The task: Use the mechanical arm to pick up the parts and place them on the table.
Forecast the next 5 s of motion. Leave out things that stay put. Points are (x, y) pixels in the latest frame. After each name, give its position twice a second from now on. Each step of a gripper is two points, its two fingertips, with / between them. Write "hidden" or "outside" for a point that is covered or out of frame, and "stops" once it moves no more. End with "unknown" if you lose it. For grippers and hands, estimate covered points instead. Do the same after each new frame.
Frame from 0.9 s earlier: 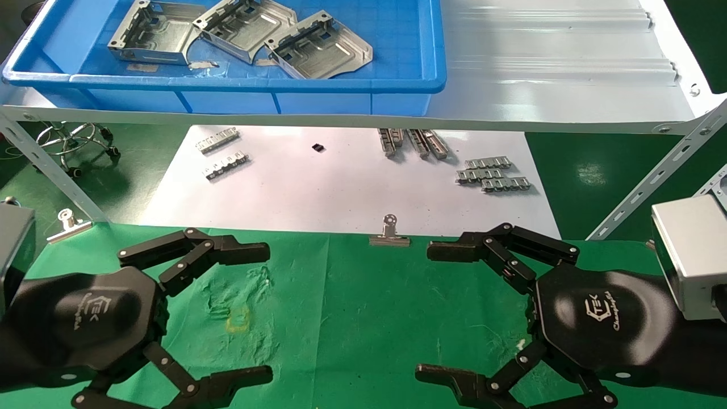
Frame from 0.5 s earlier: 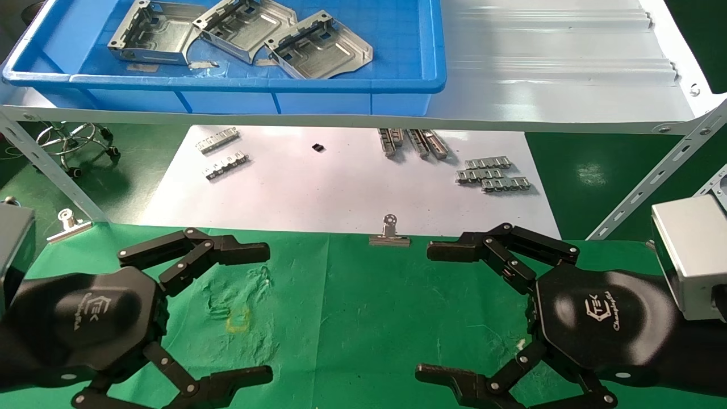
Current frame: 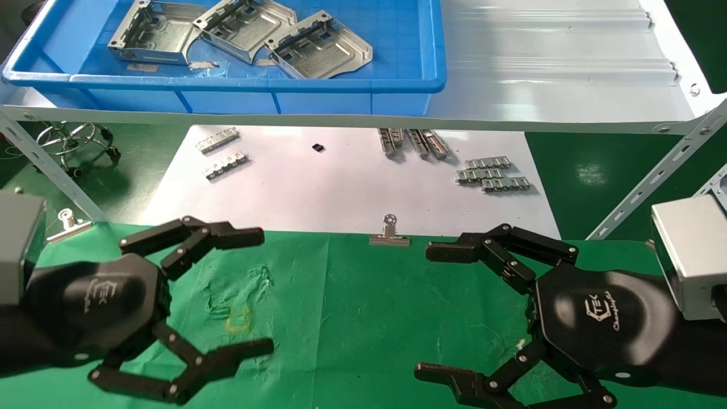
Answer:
stamped metal bracket: (319, 47) (319, 47) (319, 47) (319, 47) (319, 46) (320, 40) (320, 35) (313, 29) (271, 40) (218, 135) (212, 308)
left gripper: (264, 236)/(273, 345) (258, 117)/(287, 192) (266, 80)/(299, 142) (274, 42)/(310, 92) (283, 12)/(319, 49) (293, 8)/(318, 35) (303, 4)/(318, 21) (299, 1)/(305, 8) (244, 12)/(254, 15) (220, 73)/(240, 92) (228, 255)/(241, 274)
right gripper: (426, 251)/(415, 371) (416, 261)/(406, 354) (411, 274)/(404, 338) (405, 286)/(402, 321) (401, 297)/(401, 308) stops

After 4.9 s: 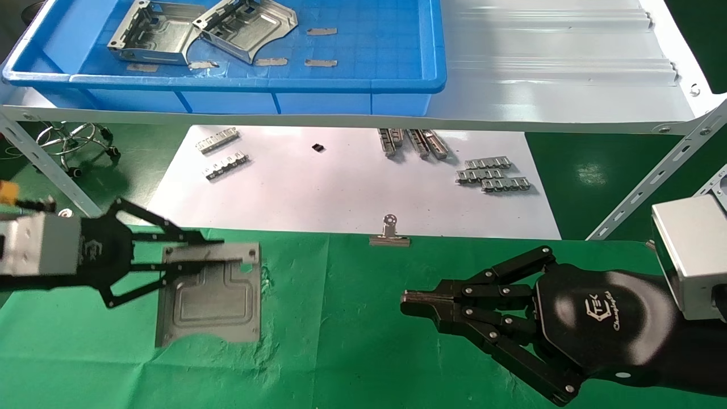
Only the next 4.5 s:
stamped metal bracket: (210, 294) (222, 364) (225, 348) (228, 334) (228, 327) stops
left gripper: (224, 241)/(241, 260) (243, 314)/(240, 332) (242, 303)/(240, 320) (242, 293)/(241, 308) (242, 281)/(241, 303) (240, 269)/(239, 315) (249, 254)/(250, 324) (261, 246)/(265, 334) (265, 252)/(267, 358) (269, 257)/(270, 381)
right gripper: (401, 297)/(401, 308) (401, 297)/(401, 308) (401, 297)/(401, 308) (401, 297)/(401, 308) (401, 297)/(401, 308) (401, 297)/(401, 308) (403, 288)/(400, 318) (408, 275)/(401, 334) (416, 265)/(407, 349) (424, 255)/(413, 365)

